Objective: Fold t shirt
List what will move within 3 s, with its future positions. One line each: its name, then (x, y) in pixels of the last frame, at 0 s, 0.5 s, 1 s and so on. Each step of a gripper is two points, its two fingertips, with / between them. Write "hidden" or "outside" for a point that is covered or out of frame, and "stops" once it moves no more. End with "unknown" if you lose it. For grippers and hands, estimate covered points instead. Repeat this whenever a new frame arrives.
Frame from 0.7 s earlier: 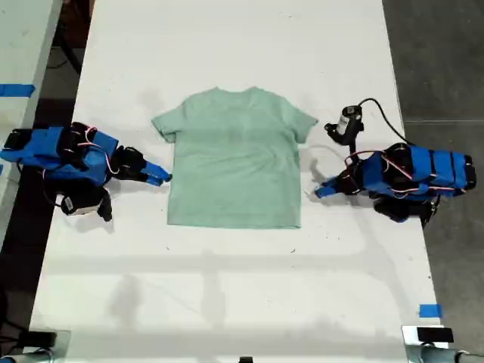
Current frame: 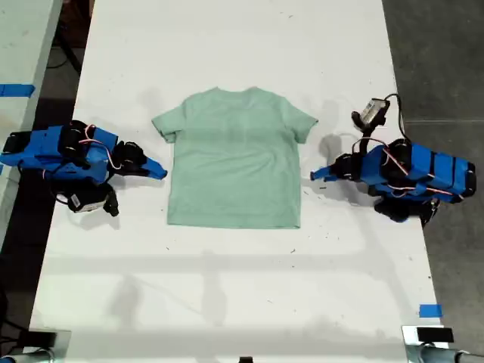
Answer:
robot's right gripper: (327, 178)/(320, 176) (317, 180)/(310, 178) (323, 126)/(308, 124) (318, 127)/(290, 123) (307, 134)/(305, 134) (286, 115)/(286, 115) (257, 140)/(240, 147)

